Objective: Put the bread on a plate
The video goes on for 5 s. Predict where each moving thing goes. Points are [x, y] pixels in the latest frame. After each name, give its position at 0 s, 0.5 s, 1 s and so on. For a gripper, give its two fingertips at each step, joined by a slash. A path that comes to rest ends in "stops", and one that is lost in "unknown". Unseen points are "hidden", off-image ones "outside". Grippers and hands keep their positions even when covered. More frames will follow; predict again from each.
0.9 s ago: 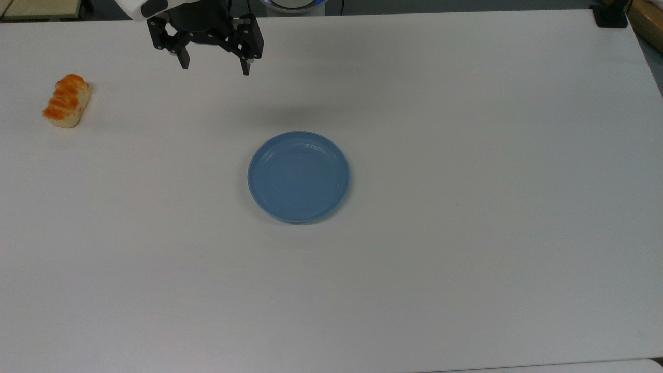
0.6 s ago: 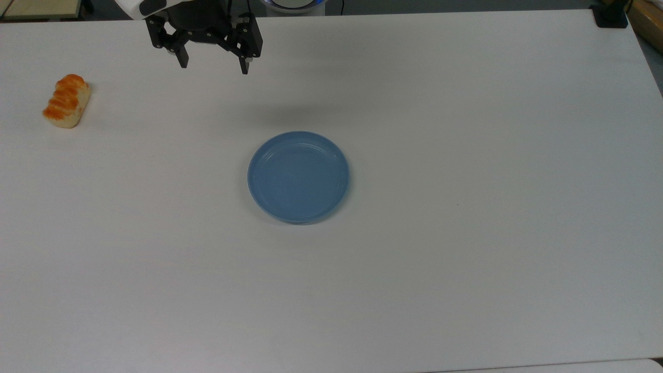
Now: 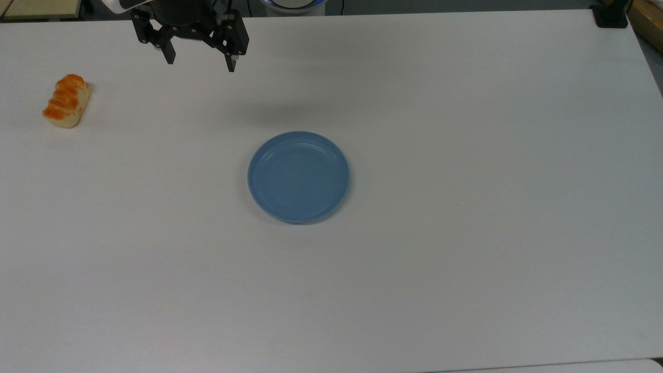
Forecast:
toasted bread roll: [67, 100] [67, 100] [67, 100] [67, 100] [67, 100] [67, 100] [67, 100] [66, 100] [60, 90] [139, 88] [224, 125]
gripper: [179, 65]/[233, 72] [171, 57]/[224, 65] [135, 42]/[186, 53] [53, 40]/[98, 57] [44, 72]/[85, 90] [55, 104]/[95, 121] [44, 93]/[83, 109] [59, 100]/[90, 112] [67, 98]/[75, 101] [145, 97]/[153, 98] [236, 121]/[243, 122]

